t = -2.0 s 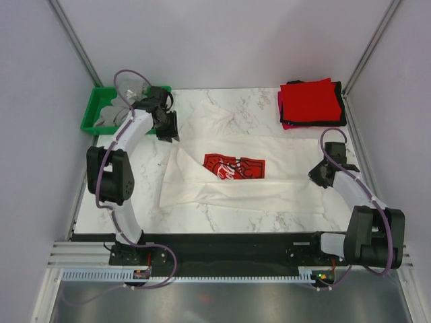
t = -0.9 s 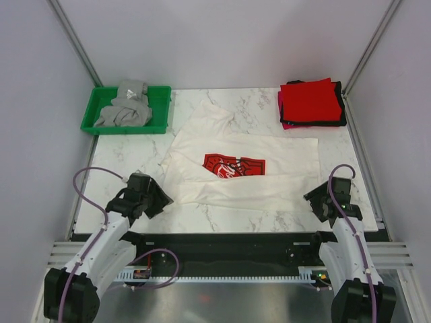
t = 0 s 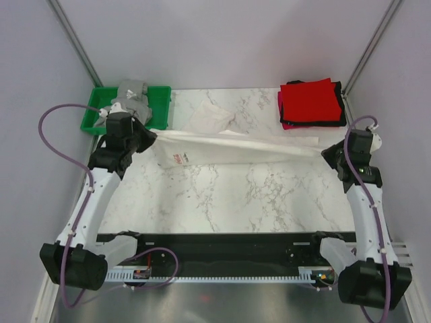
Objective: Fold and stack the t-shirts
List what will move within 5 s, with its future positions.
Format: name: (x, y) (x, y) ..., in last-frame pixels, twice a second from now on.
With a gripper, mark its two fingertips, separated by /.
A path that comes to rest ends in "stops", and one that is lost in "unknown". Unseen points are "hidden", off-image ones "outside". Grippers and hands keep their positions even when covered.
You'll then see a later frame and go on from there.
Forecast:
white t-shirt with red logo: (230, 141) (237, 164) (240, 171) (243, 174) (246, 177) (248, 181) stops
robot's left gripper: (154, 136)/(154, 136) (153, 185)/(160, 180) (160, 172)/(168, 168) (191, 183)/(198, 180) (181, 203)/(186, 201) (179, 164)/(194, 159) (196, 112)/(209, 108) (208, 112)/(216, 108) (214, 116)/(214, 116) stops
robot's right gripper: (325, 153)/(325, 153) (315, 202)/(315, 202) (319, 185)/(331, 205) (281, 168)/(294, 180) (273, 175)/(288, 187) (282, 152)/(300, 163) (277, 159)/(295, 168) (277, 162)/(295, 169) (307, 151)/(323, 164) (326, 138)/(339, 149) (328, 144)/(332, 147)

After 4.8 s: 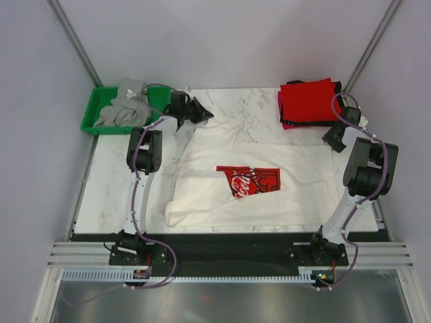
white t-shirt with red logo: (249, 182) (249, 182) (251, 183) (253, 185) (255, 194) (255, 195) (255, 195) (252, 194) (242, 187) (227, 184) (226, 186)
robot's left gripper: (213, 116)/(213, 116) (213, 116)/(213, 116) (208, 116)/(208, 116) (197, 135)/(197, 135) (181, 185)/(183, 185) (179, 195)/(181, 194) (185, 199)/(187, 198) (196, 192)/(197, 191) (209, 147)/(210, 146) (225, 113)/(228, 112) (183, 116)/(189, 115)
robot's right gripper: (327, 142)/(334, 149) (328, 146)/(328, 146) (324, 141)/(324, 141) (326, 148)/(326, 148) (329, 156)/(329, 156) (334, 167)/(334, 167) (313, 155)/(328, 170) (274, 164)/(290, 170) (254, 190)/(269, 197) (220, 195)/(241, 197) (214, 149)/(236, 149)

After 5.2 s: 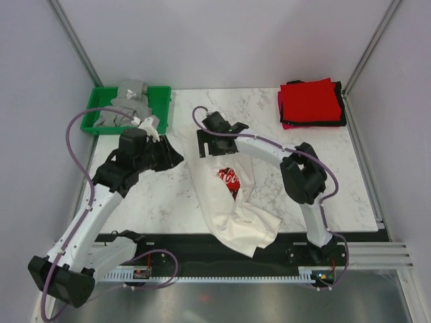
white t-shirt with red logo: (226, 187) (230, 180) (237, 159) (238, 154) (238, 154) (238, 155) (236, 158) (234, 156) (231, 138) (230, 135) (230, 135)
robot's left gripper: (176, 158)/(182, 157) (165, 174)/(172, 173) (166, 178)/(173, 177) (185, 187)/(193, 187) (210, 207)/(218, 207) (218, 215)/(225, 215) (221, 215)/(221, 215) (208, 192)/(208, 192) (205, 138)/(205, 138) (205, 129)/(205, 129) (204, 132)/(208, 130)
robot's right gripper: (203, 155)/(223, 152) (206, 130)/(223, 132) (223, 100)/(237, 109) (228, 109)/(245, 115) (269, 188)/(287, 195) (271, 204)/(281, 208) (269, 215)/(269, 215) (262, 189)/(262, 189) (261, 140)/(261, 140) (258, 136)/(258, 136) (250, 134)/(263, 137)

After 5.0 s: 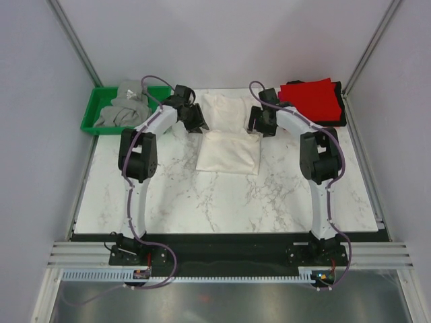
white t-shirt with red logo: (230, 135) (230, 135) (231, 135) (231, 135) (232, 134) (230, 135) (226, 162) (223, 156) (218, 150) (218, 147) (218, 145)
robot's left gripper: (202, 131)/(208, 129) (192, 143)/(201, 139) (194, 173)/(202, 169) (198, 170)/(202, 168) (202, 166)/(202, 166) (198, 158)/(198, 158) (196, 194)/(196, 194) (196, 173)/(196, 173) (191, 136)/(191, 136) (197, 122)/(197, 122) (196, 111)/(204, 104)
robot's right gripper: (250, 132)/(264, 135) (257, 137)/(273, 142) (254, 171)/(264, 176) (254, 172)/(257, 173) (255, 171)/(255, 171) (267, 163)/(267, 163) (268, 191)/(268, 191) (262, 168)/(262, 168) (253, 140)/(253, 140) (253, 135)/(253, 135) (248, 111)/(259, 117)

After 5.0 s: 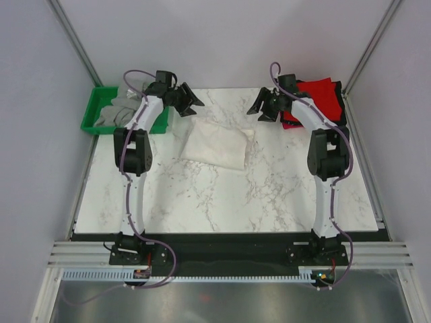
white t-shirt with red logo: (218, 145) (218, 144) (219, 142) (219, 142) (219, 142) (217, 143) (210, 145) (228, 136) (265, 117) (291, 98) (304, 92)
robot's left gripper: (197, 113)/(204, 105) (189, 120)/(198, 113) (197, 148)/(204, 142) (189, 134)/(197, 128) (159, 171)/(171, 169) (153, 173)/(165, 173) (148, 172)/(161, 172) stops
robot's right gripper: (248, 113)/(258, 119) (220, 126)/(229, 130) (239, 134)/(244, 140) (238, 124)/(246, 130) (252, 133)/(266, 136) (245, 131)/(257, 136) (235, 138)/(237, 139) (244, 124)/(244, 124) (282, 92)/(282, 92) (308, 72)/(308, 72) (323, 68)/(323, 68)

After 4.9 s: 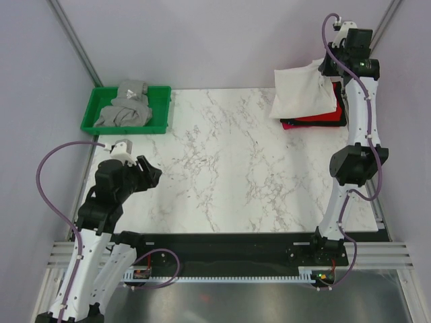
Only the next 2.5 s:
white t-shirt with red logo: (304, 92) (306, 95) (304, 96) (304, 96) (303, 96) (315, 95)
robot's right gripper: (323, 68)/(323, 68) (327, 70)/(327, 70) (334, 80)/(334, 80) (331, 82)/(345, 83) (345, 52)/(368, 60) (217, 125)/(240, 123)

